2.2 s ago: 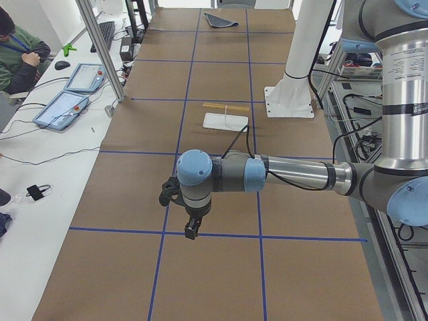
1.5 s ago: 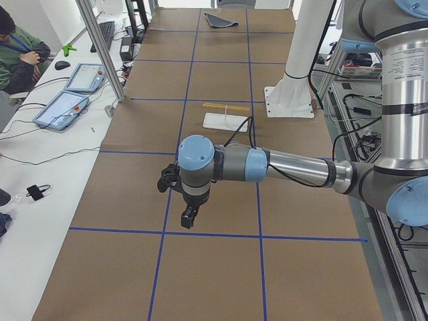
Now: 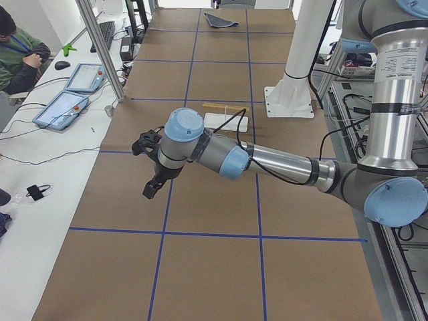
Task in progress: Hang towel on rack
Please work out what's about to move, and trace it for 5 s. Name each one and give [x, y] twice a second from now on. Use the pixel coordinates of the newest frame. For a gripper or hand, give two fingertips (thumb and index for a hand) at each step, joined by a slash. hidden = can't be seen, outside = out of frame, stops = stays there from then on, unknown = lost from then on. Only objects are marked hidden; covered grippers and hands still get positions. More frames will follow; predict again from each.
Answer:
grey and blue towel: [219, 21] [219, 21] [219, 21] [219, 21] [219, 21] [219, 21] [219, 21] [219, 21] [210, 19] [196, 18] [192, 27]
person's hand: [35, 55]/[41, 58] [37, 55]/[42, 59] [26, 43]/[27, 46] [16, 32]/[12, 34] [12, 27]/[8, 29] [8, 22]/[4, 24] [9, 19]/[4, 22] [11, 18]/[7, 21] stops
robot's left gripper: [151, 196]/[168, 177] [151, 197]/[169, 178] [155, 200]/[172, 182] [157, 203]/[174, 185] [156, 202]/[173, 184] [155, 202]/[173, 184] [155, 201]/[172, 183] [154, 200]/[172, 182] [155, 201]/[172, 183] [155, 199]/[172, 181] [152, 190]/[170, 173]
robot's right gripper: [218, 10]/[215, 4] [215, 12]/[213, 7] [212, 13]/[209, 7] [210, 14]/[209, 8] [211, 16]/[209, 11] [212, 17]/[211, 12] [212, 19]/[211, 14] [211, 18]/[211, 17] [203, 12]/[203, 12] [188, 2]/[188, 2] [181, 6]/[180, 6]

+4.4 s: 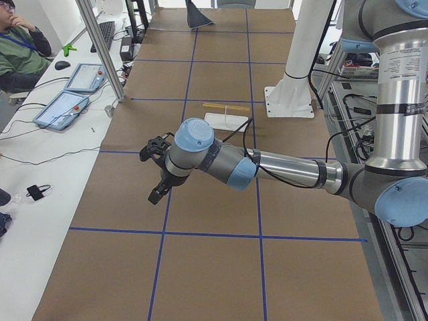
grey and blue towel: [197, 17] [193, 25] [189, 34] [189, 45] [194, 60] [198, 74] [201, 82] [205, 84] stops
person's hand: [13, 17]/[9, 19] [11, 16]/[7, 18] [10, 16]/[5, 18] [8, 16]/[4, 18] [7, 17]/[3, 19] stops
robot's left gripper: [155, 200]/[173, 182] [152, 192]/[170, 175] [149, 160]/[164, 143] [157, 114]/[162, 96] [174, 90]/[169, 72] [186, 79]/[178, 63] [192, 79]/[184, 64] [198, 80]/[190, 66] [199, 80]/[193, 68] [198, 76]/[196, 73] [198, 76]/[196, 73]
robot's right gripper: [191, 4]/[191, 4] [181, 5]/[180, 5] [184, 11]/[184, 11] [189, 30]/[189, 30] [193, 46]/[192, 46] [198, 53]/[198, 53] [205, 59]/[204, 58] stops

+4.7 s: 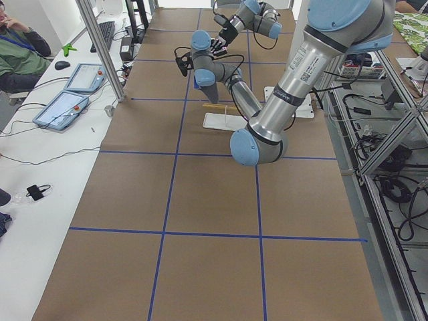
grey and blue towel: [207, 84] [204, 84] [202, 85] [200, 85] [203, 86] [205, 87] hidden hidden hidden hidden [217, 116]
robot's left gripper: [198, 76]/[196, 73] [198, 76]/[197, 74] [197, 75]/[197, 75] [193, 74]/[193, 74] [184, 77]/[184, 76] [196, 77]/[196, 76] [218, 75]/[218, 75] [221, 93]/[221, 93] [213, 109]/[213, 109] [207, 120]/[206, 114] [200, 127]/[201, 111]
robot's right gripper: [206, 60]/[206, 60] [206, 60]/[206, 60] [205, 59]/[205, 59] [207, 61]/[203, 57] [211, 65]/[205, 58] [199, 55]/[195, 48] [185, 44]/[181, 37] [180, 42]/[177, 34] stops

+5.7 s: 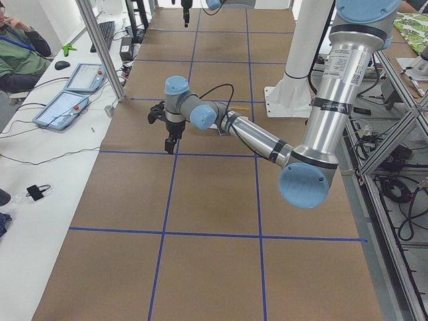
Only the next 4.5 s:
robot's left gripper: [172, 153]/[180, 139] [155, 195]/[167, 177] [168, 239]/[179, 215] [189, 252]/[197, 225] [194, 244]/[202, 218] [195, 245]/[203, 219] stops
robot's right gripper: [187, 28]/[186, 20] [199, 15]/[196, 8] [205, 5]/outside [210, 4]/outside [210, 4]/outside stops

